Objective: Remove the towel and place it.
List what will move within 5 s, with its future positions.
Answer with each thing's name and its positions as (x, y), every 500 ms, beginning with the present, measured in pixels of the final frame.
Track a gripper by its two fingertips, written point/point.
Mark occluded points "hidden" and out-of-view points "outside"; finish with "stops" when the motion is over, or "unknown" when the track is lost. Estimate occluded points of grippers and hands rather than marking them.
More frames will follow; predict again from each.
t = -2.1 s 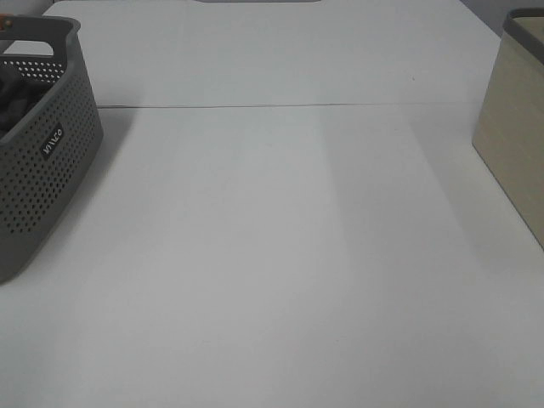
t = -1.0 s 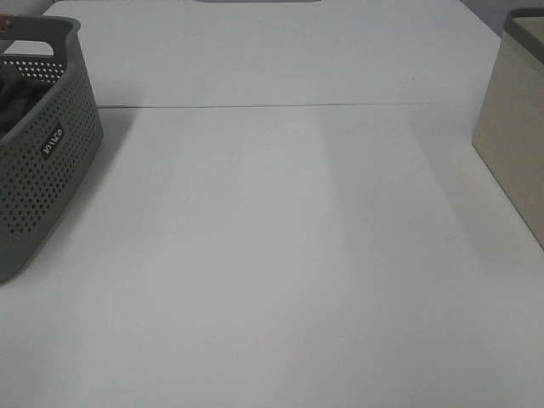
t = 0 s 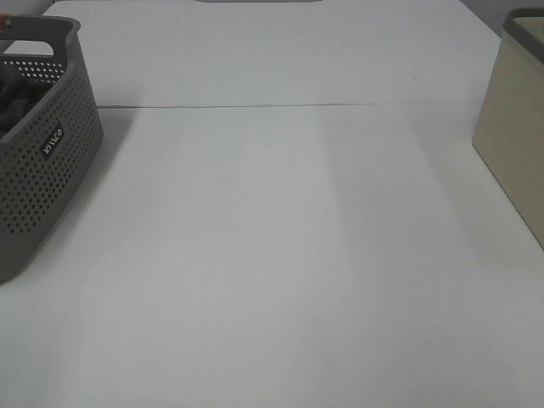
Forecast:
dark grey towel: (14, 97) (14, 97) (14, 97) (14, 97) (14, 97) (14, 97) (14, 97) (14, 97) (14, 97) (16, 88) (48, 71)

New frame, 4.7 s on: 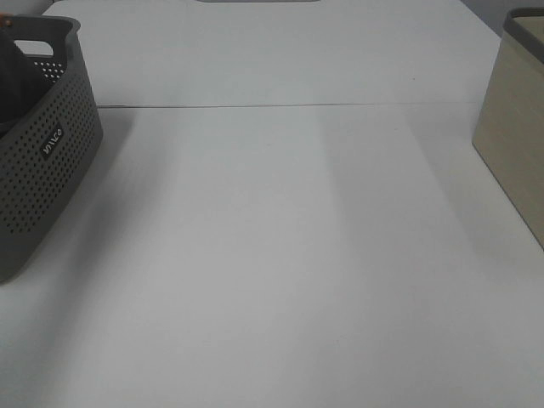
dark grey towel: (16, 83) (65, 65) (110, 53) (146, 61) (175, 66) (179, 67) (191, 91) (206, 113) (238, 52) (276, 86) (320, 83)
right gripper: outside outside outside outside (342, 104)/(394, 75) (228, 157)/(279, 125) (251, 175)/(283, 161) (275, 196)/(286, 201) outside outside outside

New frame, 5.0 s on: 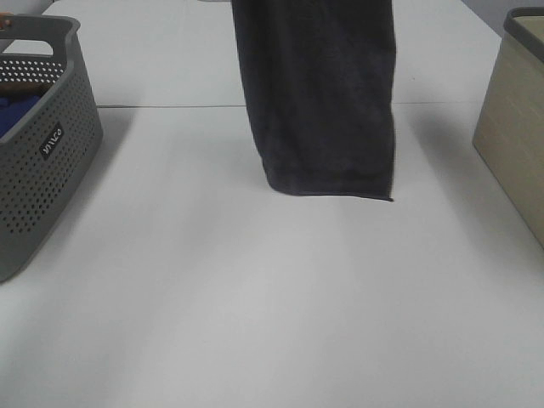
dark grey towel: (320, 83) (279, 79) (273, 71) (269, 64) (265, 56) (274, 58) (284, 59) (291, 85) (297, 126) (304, 178) (309, 239)

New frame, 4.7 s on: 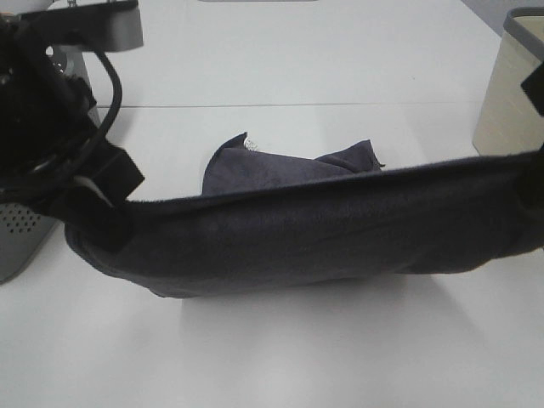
dark grey towel: (310, 221) (308, 255) (307, 288) (300, 298) (293, 298) stops
left gripper: (122, 245)/(110, 251) outside outside outside outside outside outside (239, 331)/(188, 310) (163, 152)/(99, 139) (184, 126)/(131, 123) (208, 147)/(161, 147)
right gripper: (522, 197)/(532, 204) outside outside outside outside outside outside (510, 300)/(542, 302) (504, 125)/(538, 134) (435, 78)/(490, 94) (400, 120)/(446, 135)

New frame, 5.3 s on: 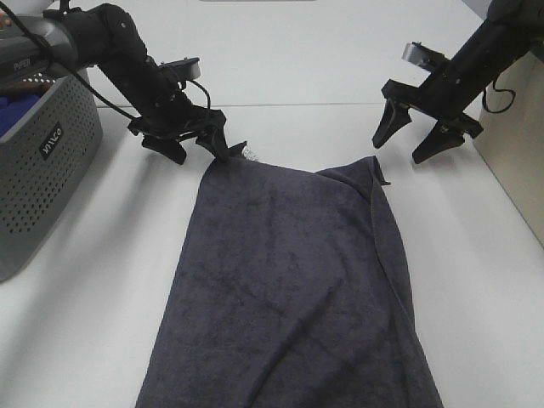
dark grey towel: (293, 298) (293, 298) (293, 298) (293, 290) (292, 279) (290, 269) (287, 258) (285, 250) (285, 253) stops
left gripper: (224, 161)/(181, 163) (240, 159)/(202, 164) (254, 163)/(234, 165) (249, 142)/(237, 144) (237, 112)/(229, 114) (230, 91)/(224, 94) (230, 90)/(224, 93) (229, 86)/(221, 88) (223, 72)/(206, 67) (216, 58)/(192, 47) outside
right gripper: (377, 147)/(416, 162) (360, 162)/(392, 177) (356, 174)/(376, 176) (361, 152)/(375, 150) (368, 117)/(378, 115) (371, 92)/(377, 90) (364, 86)/(370, 86) (359, 78)/(368, 79) (366, 61)/(389, 63) (372, 44)/(410, 47) outside

